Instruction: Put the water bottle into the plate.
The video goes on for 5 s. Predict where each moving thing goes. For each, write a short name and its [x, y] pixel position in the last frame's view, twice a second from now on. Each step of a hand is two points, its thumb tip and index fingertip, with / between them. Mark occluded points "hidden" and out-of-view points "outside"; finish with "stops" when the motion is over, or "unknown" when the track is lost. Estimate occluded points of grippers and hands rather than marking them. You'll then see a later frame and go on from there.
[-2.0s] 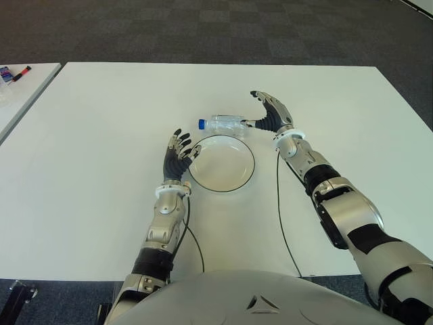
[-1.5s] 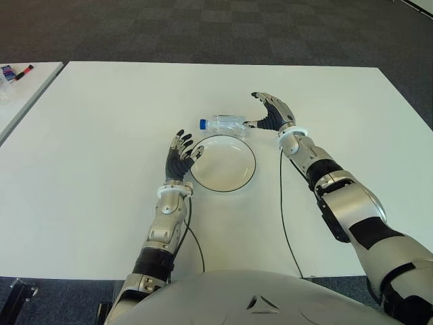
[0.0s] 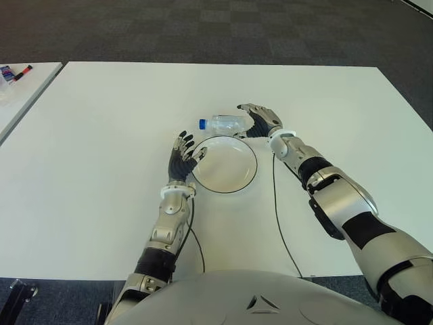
left robot hand: [206, 148]/[185, 131] [206, 148]/[185, 132] [206, 148]/[185, 132] [204, 149]/[181, 133] [201, 149]/[177, 134] [201, 152]/[177, 136] stops
right robot hand: [235, 135]/[238, 107] [233, 138]/[235, 109] [230, 140]/[233, 112] [227, 142]/[229, 113] [223, 144]/[224, 115] [224, 145]/[223, 115] [226, 145]/[224, 116] stops

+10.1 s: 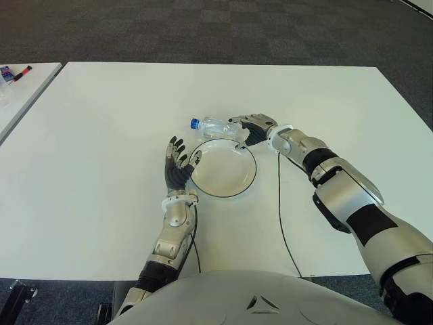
clear water bottle with blue cap: [216, 128] [216, 128] [210, 137] stops
white plate with dark rim: [223, 168] [223, 168] [219, 180] [220, 183] [220, 183] [220, 183] [220, 183] [221, 183] [222, 183] stops
right robot hand: [235, 148]/[229, 120] [235, 148]/[229, 120] [235, 159]/[224, 129] [236, 163]/[223, 131] [237, 163]/[223, 131] [237, 165]/[224, 131] [238, 166]/[225, 131] [239, 166]/[225, 131] [238, 165]/[224, 130] [236, 160]/[225, 128] [236, 158]/[225, 127]

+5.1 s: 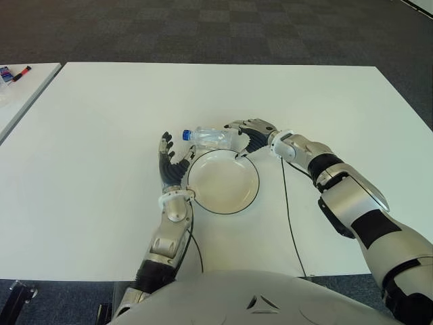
clear water bottle with blue cap: [209, 137] [209, 137] [209, 137] [209, 137] [209, 137] [209, 137] [211, 138] [212, 139] [215, 139] [217, 139] [220, 139]
left robot hand: [194, 146]/[167, 133] [194, 156]/[162, 137] [185, 169]/[156, 152] [186, 168]/[160, 152] [186, 168]/[161, 154] [186, 169]/[162, 156] [185, 167]/[160, 154] [184, 165]/[159, 152] [185, 164]/[160, 152] stops
right robot hand: [235, 158]/[225, 127] [235, 158]/[225, 126] [233, 157]/[224, 126] [232, 157]/[223, 126] [233, 158]/[225, 125] [229, 144]/[220, 114] [237, 155]/[225, 124] [246, 166]/[230, 133] [248, 163]/[232, 131] [250, 160]/[235, 129] [252, 157]/[237, 127]

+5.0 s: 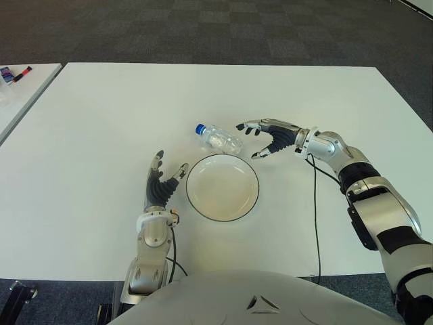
left robot hand: [187, 164]/[162, 151] [188, 165]/[163, 152] [189, 166]/[164, 153] [190, 166]/[165, 154] [191, 166]/[166, 154] [192, 166]/[168, 153] [192, 165]/[167, 152] [194, 165]/[169, 151] stops
right robot hand: [252, 157]/[237, 127] [244, 147]/[233, 116] [236, 136]/[229, 105] [231, 133]/[226, 103] [226, 132]/[223, 104] [225, 132]/[222, 104] [224, 133]/[221, 105] [224, 133]/[221, 105] [222, 135]/[219, 106] [210, 141]/[208, 113] [211, 142]/[207, 114]

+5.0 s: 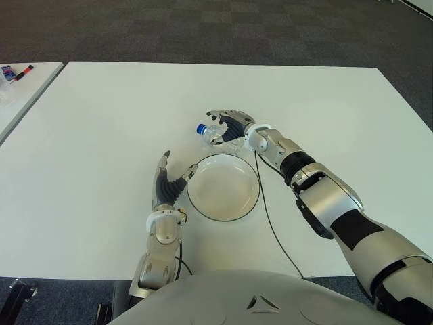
right robot hand: [211, 142]/[207, 114] [212, 143]/[208, 114] [211, 142]/[207, 113] [210, 141]/[206, 112] [210, 141]/[206, 110] [214, 146]/[211, 117] [213, 147]/[210, 118] [212, 150]/[208, 120] [213, 152]/[210, 124] stops

